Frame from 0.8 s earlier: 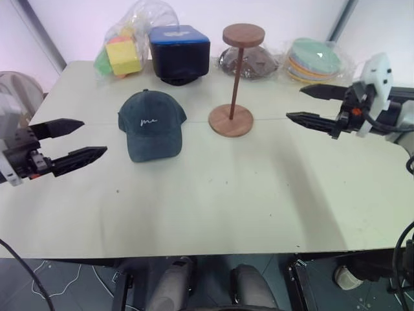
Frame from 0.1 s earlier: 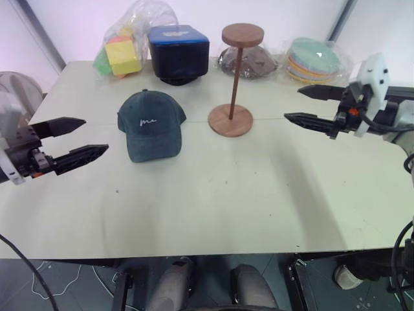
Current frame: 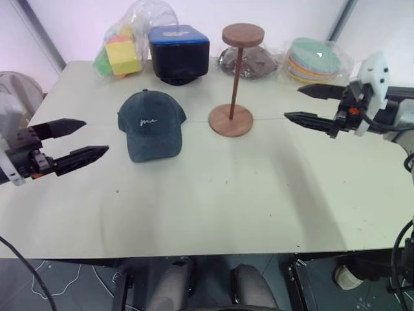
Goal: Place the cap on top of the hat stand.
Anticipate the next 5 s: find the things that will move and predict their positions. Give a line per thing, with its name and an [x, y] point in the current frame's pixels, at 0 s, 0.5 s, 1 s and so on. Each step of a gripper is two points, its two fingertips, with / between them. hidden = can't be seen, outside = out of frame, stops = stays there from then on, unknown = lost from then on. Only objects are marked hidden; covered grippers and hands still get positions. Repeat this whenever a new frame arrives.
dark teal baseball cap: [152, 125] [152, 125] [152, 125] [152, 125] [152, 125] [154, 125] [156, 123] [157, 113] [151, 73] [146, 33] [184, 21]
left gripper: [86, 122]/[109, 147] [86, 121]/[109, 146] [116, 138]/[135, 166] [131, 148]/[147, 174] [134, 145]/[147, 168] [134, 138]/[146, 161] [136, 137]/[144, 154] [138, 134]/[140, 138] [132, 102]/[134, 106] [126, 70]/[129, 75] [159, 62]/[162, 67]
right gripper: [297, 89]/[284, 114] [297, 90]/[284, 115] [292, 97]/[279, 121] [289, 99]/[276, 123] [288, 98]/[275, 122] [288, 97]/[274, 121] [289, 97]/[275, 121] [290, 96]/[276, 121] [291, 94]/[277, 119] [292, 92]/[278, 117] [294, 92]/[279, 116]

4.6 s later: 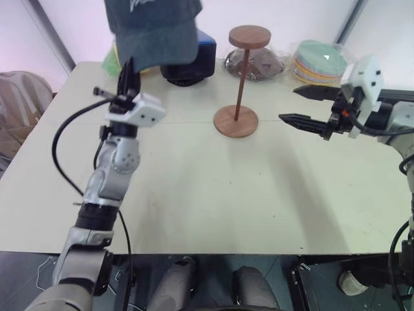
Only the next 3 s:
dark teal baseball cap: [154, 14] [191, 23] [228, 32] [255, 47] [252, 65] [250, 71] [243, 73]
left gripper: [131, 57]/[134, 62] [166, 63]/[169, 68] [201, 70]/[203, 75] [228, 81]/[230, 86] [228, 97]/[230, 102] [228, 104]/[230, 109] [225, 106]/[239, 128]

